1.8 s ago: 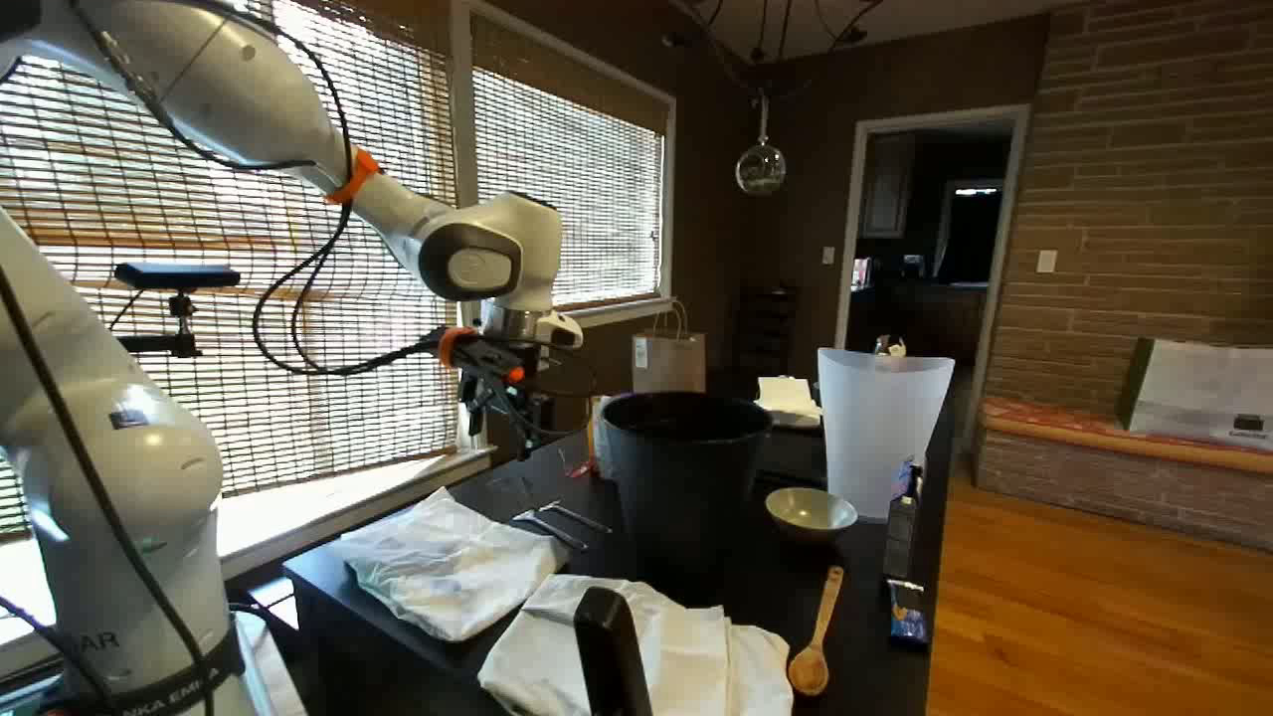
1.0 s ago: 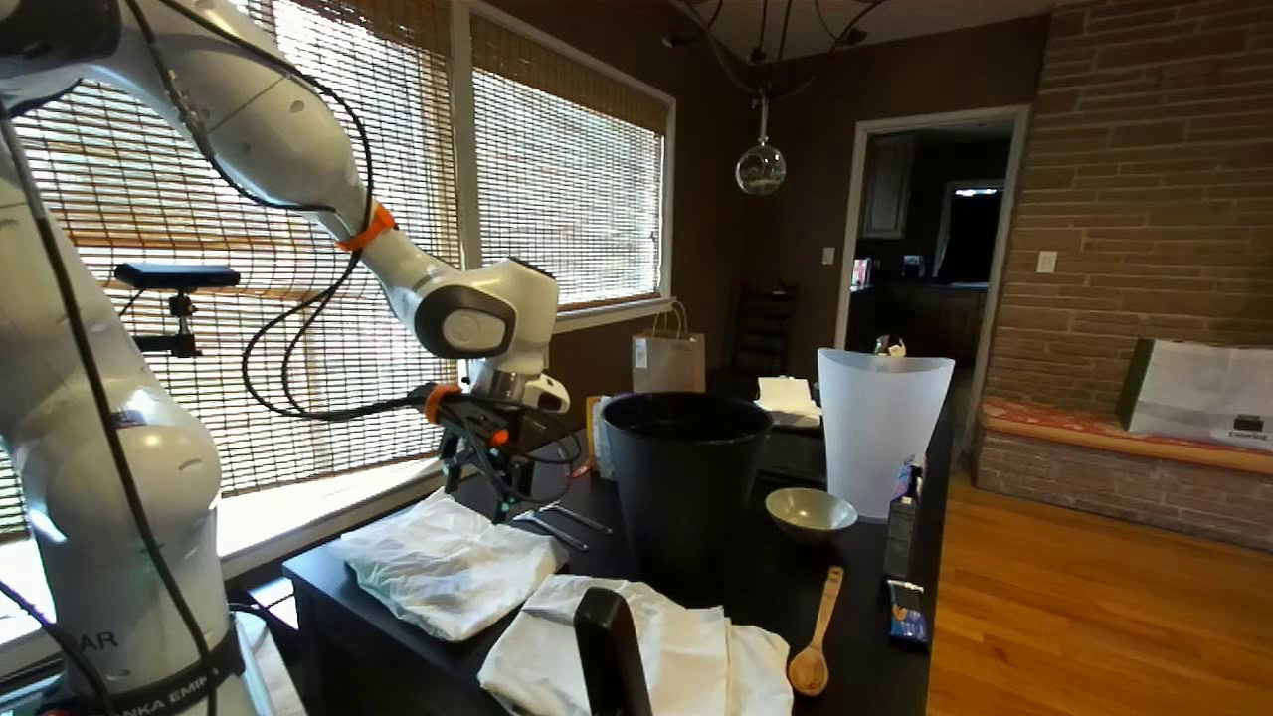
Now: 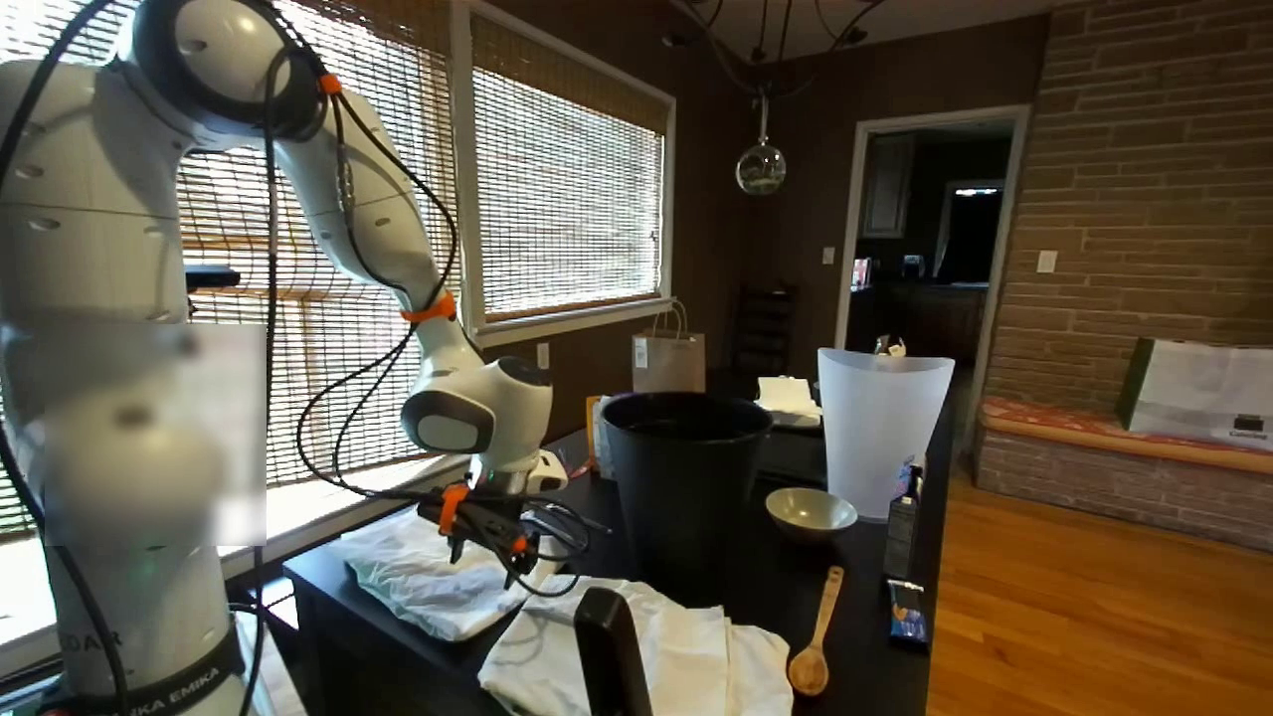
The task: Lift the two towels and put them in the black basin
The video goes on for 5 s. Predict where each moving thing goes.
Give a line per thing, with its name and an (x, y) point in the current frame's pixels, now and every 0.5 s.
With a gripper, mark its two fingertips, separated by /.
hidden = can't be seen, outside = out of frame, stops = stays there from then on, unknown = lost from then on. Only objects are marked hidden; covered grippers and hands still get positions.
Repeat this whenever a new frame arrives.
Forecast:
white towel with green stains: (449, 563) (449, 563) (444, 561) (438, 559) (460, 535) (483, 509) (509, 483) (548, 449) (555, 438) (562, 426) (580, 413)
gripper: (508, 585)/(459, 562) (513, 613)/(463, 593) (489, 632)/(458, 612) (463, 608)/(458, 603) (479, 554)/(476, 552) (500, 489)/(497, 488) (535, 422)/(531, 421) (559, 369)/(556, 369) (567, 361)/(564, 361) (567, 357)/(564, 357) (590, 324)/(587, 324)

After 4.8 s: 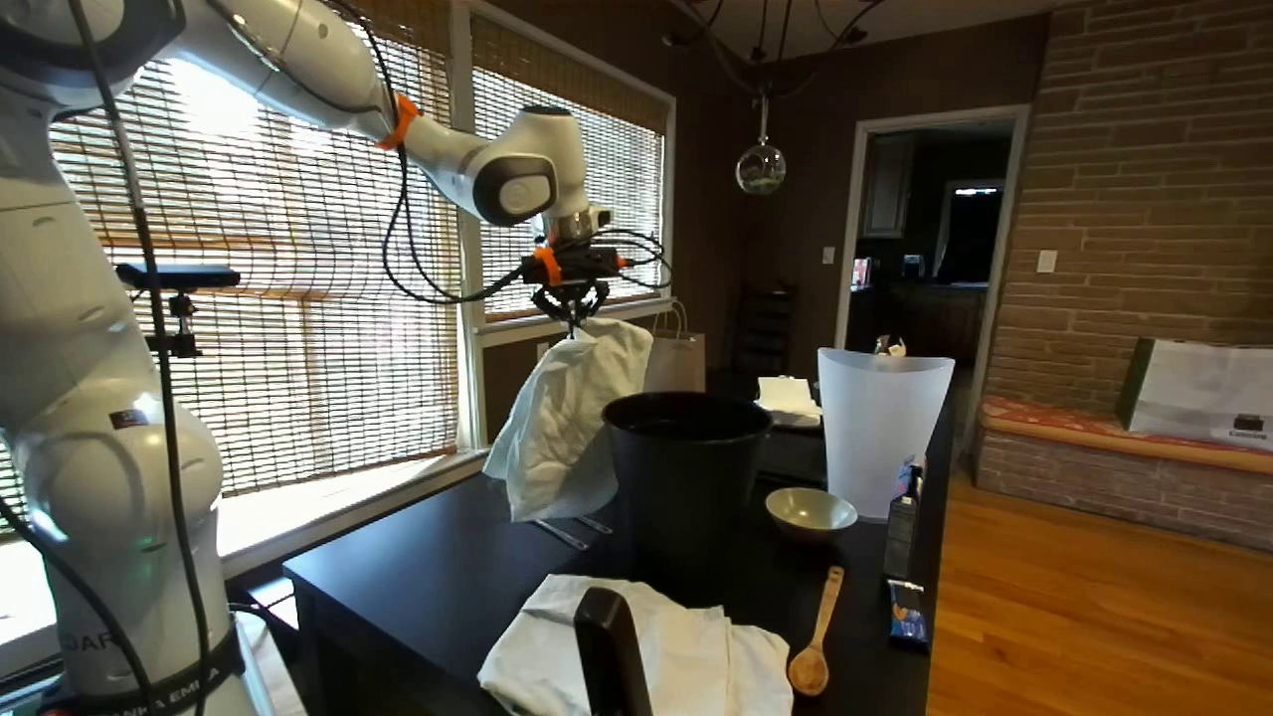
white towel with green stains: (567, 420) (601, 403) (635, 386) (665, 373) (647, 418) (639, 438) stops
gripper: (579, 336)/(576, 337) (610, 307)/(607, 307) (647, 303)/(645, 304) (683, 292)/(681, 294) (692, 303)/(671, 311) (710, 286)/(663, 305) (704, 293)/(645, 308) (640, 303)/(575, 306) (571, 345)/(503, 336) (560, 358)/(493, 348) (552, 413)/(485, 404)

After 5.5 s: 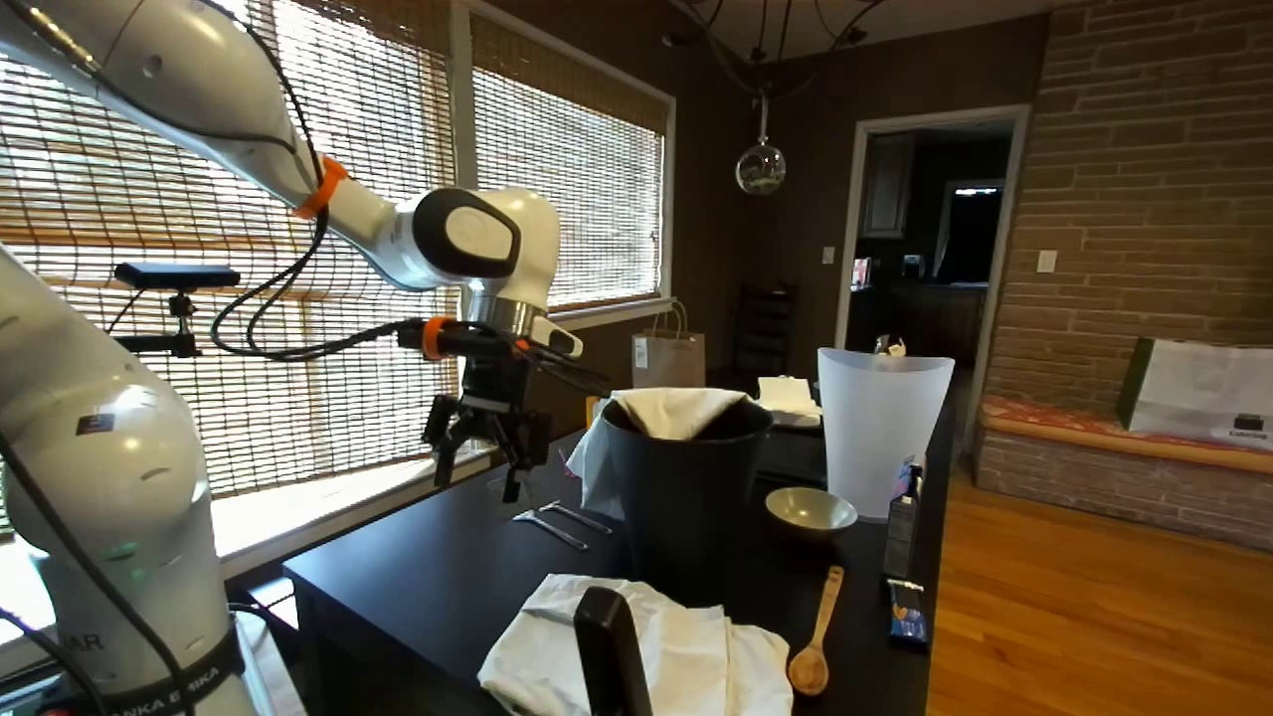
plain white towel: (633, 656) (633, 656) (633, 656) (633, 656) (633, 656) (636, 658) (648, 656) (660, 654) (676, 638) (685, 598) (691, 545)
gripper: (511, 503)/(448, 489) (530, 532)/(469, 520) (537, 570)/(478, 558) (542, 608)/(485, 596) (540, 645)/(487, 636) (536, 661)/(512, 658) (545, 649)/(542, 649) (561, 612)/(559, 611) (620, 529)/(617, 529) (665, 464)/(662, 464) (697, 402)/(695, 402)

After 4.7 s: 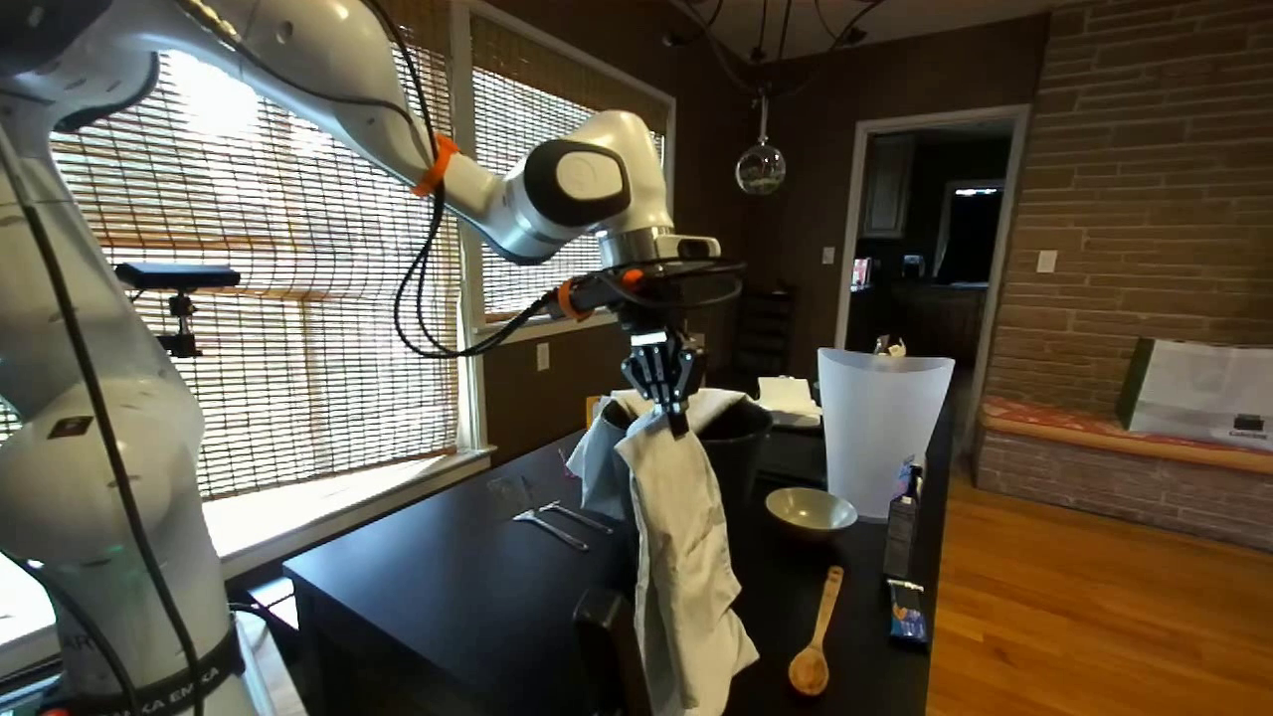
plain white towel: (684, 571) (696, 523) (706, 476) (710, 452) (711, 458) (711, 472) (709, 470) (706, 454) (706, 457) (706, 451) (705, 443)
gripper: (683, 433)/(680, 433) (705, 376)/(703, 376) (716, 324)/(714, 325) (712, 310)/(711, 311) (693, 329)/(692, 329) (682, 360)/(681, 360) (677, 368)/(675, 368) (674, 343)/(672, 343) (676, 350)/(674, 350) (687, 333)/(685, 333) (699, 314)/(697, 315)

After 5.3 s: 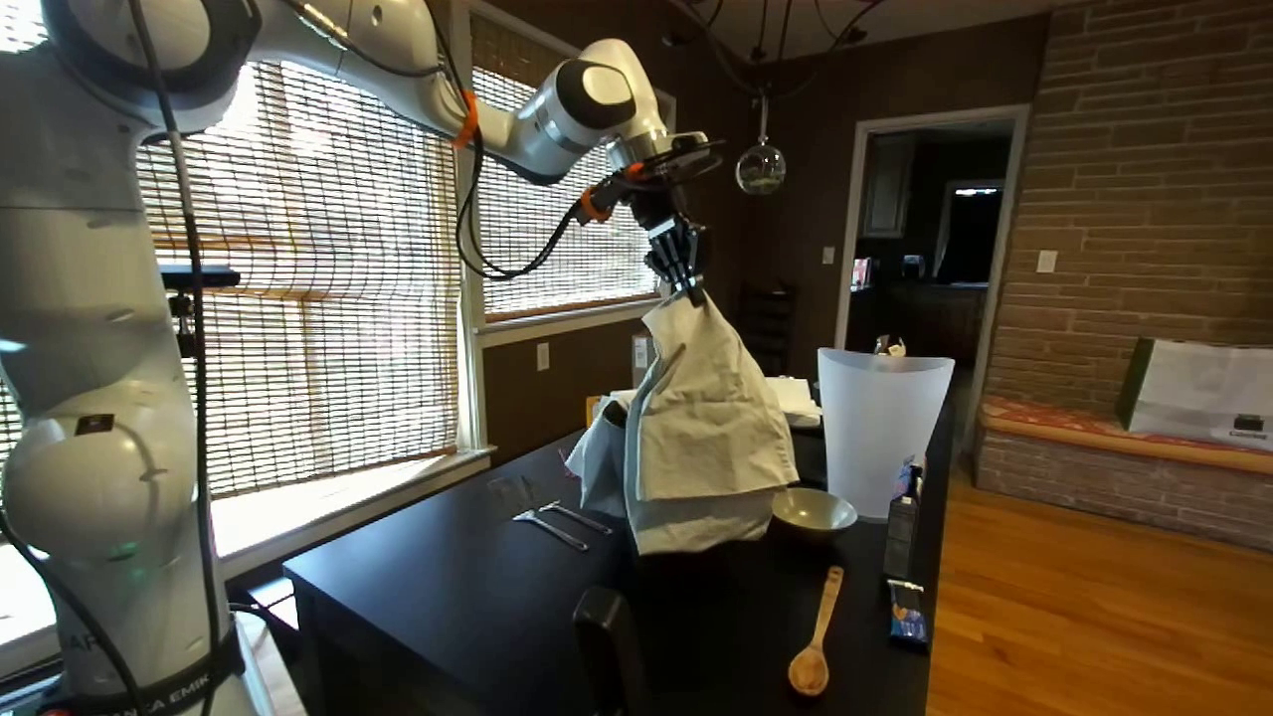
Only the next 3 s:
plain white towel: (704, 438) (705, 428) (707, 447) (710, 462) (712, 475) (715, 485) (716, 487)
gripper: (702, 302)/(700, 303) (700, 290)/(698, 291) (677, 331)/(675, 332) (676, 349)/(674, 350) (670, 369)/(659, 370) (676, 371)/(644, 374) (678, 357)/(639, 362)

